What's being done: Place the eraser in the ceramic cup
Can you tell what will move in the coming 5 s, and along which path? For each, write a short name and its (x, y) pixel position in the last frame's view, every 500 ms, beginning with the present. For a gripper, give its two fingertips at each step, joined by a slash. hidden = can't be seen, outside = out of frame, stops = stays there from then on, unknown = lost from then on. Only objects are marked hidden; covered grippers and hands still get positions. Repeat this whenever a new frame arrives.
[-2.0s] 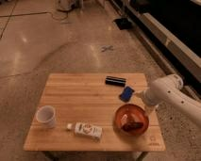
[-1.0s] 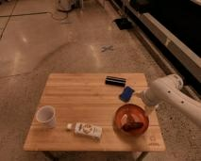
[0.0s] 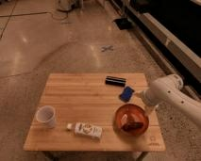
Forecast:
robot's right gripper: (144, 112)/(132, 94) (138, 102)/(127, 86) (139, 91)/(125, 79) (143, 82)/(127, 76) (142, 79)/(124, 75) (142, 79)/(124, 76) (140, 76)/(123, 76) (133, 74)/(118, 80) (129, 75)/(116, 84) (125, 77)/(113, 85) (124, 78)/(113, 86)

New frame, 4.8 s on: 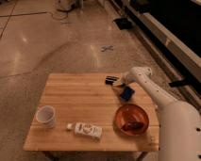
black eraser with white stripes: (116, 81) (116, 81) (118, 78) (120, 77) (117, 82) (111, 84) (106, 83) (97, 83) (80, 85) (69, 92) (65, 93)
robot's right gripper: (125, 78)/(113, 85) (122, 80)/(115, 85) (123, 78)/(122, 78) (125, 78)/(125, 79) (121, 83)/(121, 84) (117, 84)/(117, 85) (116, 83)/(115, 84) (101, 78)/(100, 80) (85, 82)/(85, 83) (75, 87)/(75, 88) (69, 89)/(69, 90)

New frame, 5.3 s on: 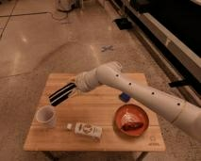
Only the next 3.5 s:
black eraser with white stripes: (62, 94) (59, 95) (48, 97) (47, 100) (48, 104) (47, 106) (47, 106) (50, 110)
robot's right gripper: (69, 89)/(69, 90) (63, 90)/(63, 91) (54, 91)/(54, 92) (54, 93)/(54, 95) (54, 97)/(54, 99) (52, 94)/(56, 105) (49, 89)/(58, 111) (47, 88)/(56, 111)

